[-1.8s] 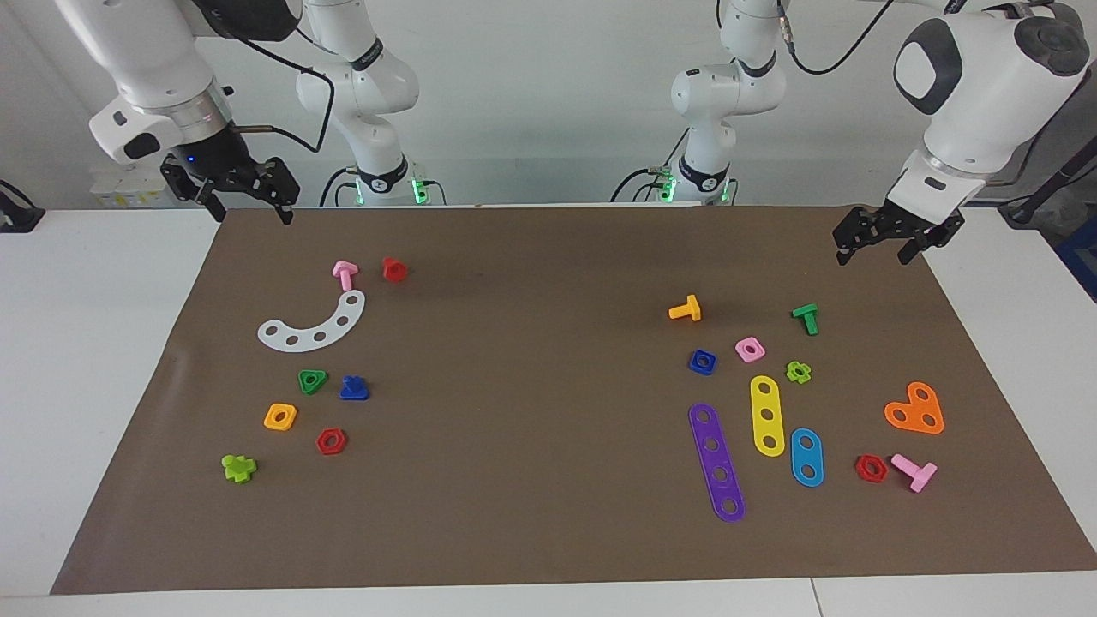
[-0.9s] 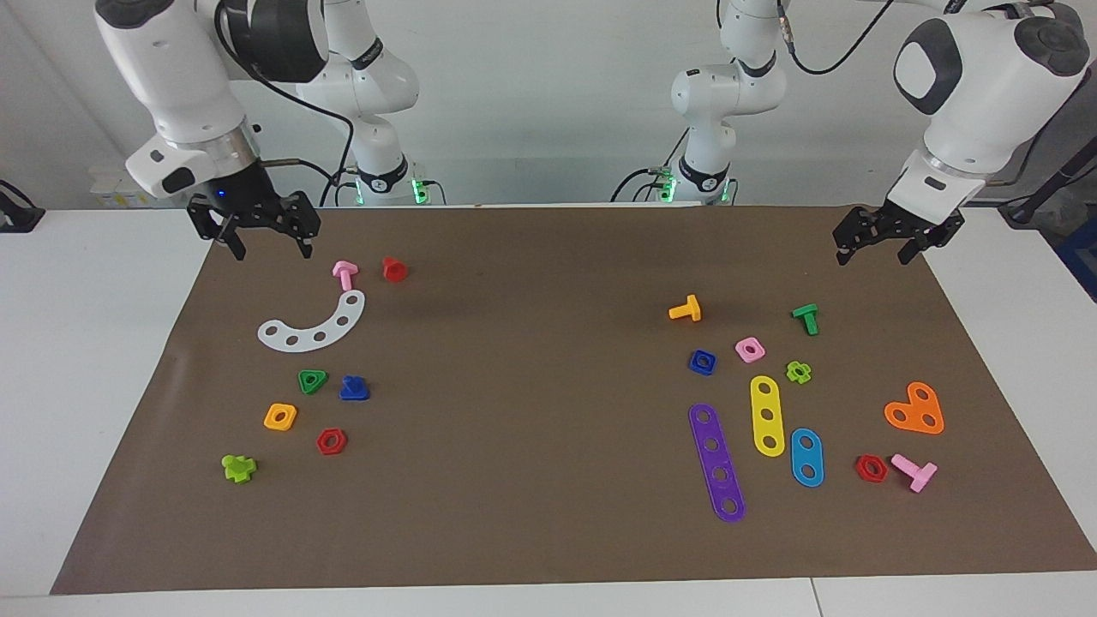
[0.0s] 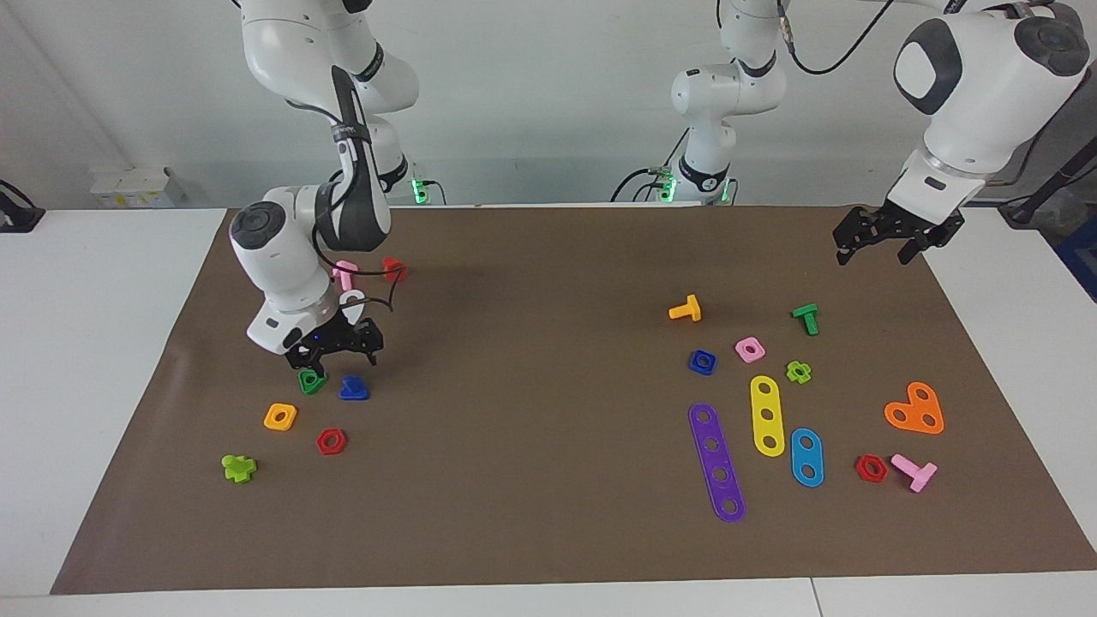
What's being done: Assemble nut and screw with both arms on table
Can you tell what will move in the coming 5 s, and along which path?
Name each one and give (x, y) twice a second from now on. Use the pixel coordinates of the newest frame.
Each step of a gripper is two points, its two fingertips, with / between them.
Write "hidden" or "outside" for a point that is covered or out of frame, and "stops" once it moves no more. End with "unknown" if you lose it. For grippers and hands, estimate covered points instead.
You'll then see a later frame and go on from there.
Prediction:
blue screw with triangular head: (353, 389) (353, 389) (353, 389) (353, 387) (380, 379) (485, 357) (557, 354) (573, 363) stops
robot's left gripper: (846, 259)/(903, 258) (846, 259)/(903, 258) (844, 259)/(902, 258) (844, 266)/(901, 265) (771, 310)/(823, 316) (725, 345)/(770, 353) (695, 365)/(733, 379) (693, 360)/(729, 376) (688, 357)/(717, 372) (692, 359)/(712, 369) (698, 363)/(720, 371)
robot's right gripper: (323, 374)/(371, 363) (343, 381)/(363, 376) (344, 386)/(364, 381) (348, 385)/(358, 383) (363, 373)/(372, 371) (489, 355)/(499, 354) (560, 352)/(569, 351) (571, 360)/(580, 359) (538, 355)/(578, 353) (376, 306)/(433, 309) (241, 245)/(300, 251)

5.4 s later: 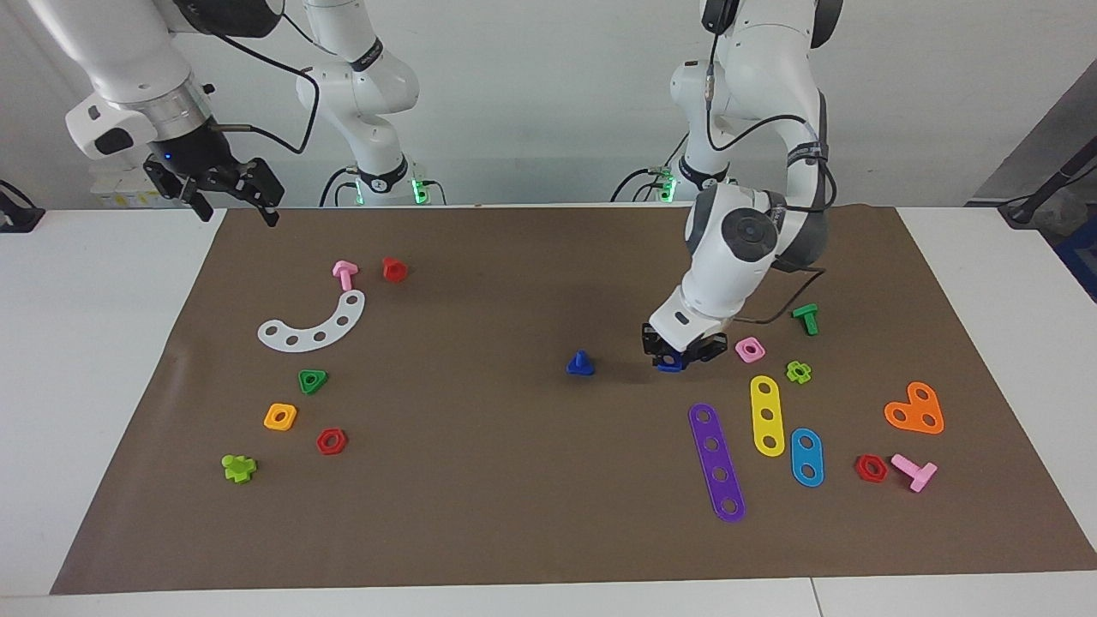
blue square nut: (670, 363) (611, 355) (590, 354) (583, 352) stops
robot's left gripper: (661, 362)/(685, 365) (597, 355)/(621, 356) (578, 353)/(601, 353) (572, 352)/(596, 352) (569, 351)/(592, 351) (569, 355)/(592, 355) (560, 357)/(598, 357) (597, 370)/(645, 365) (761, 390)/(811, 386) (847, 327)/(901, 327) (850, 253)/(911, 254)

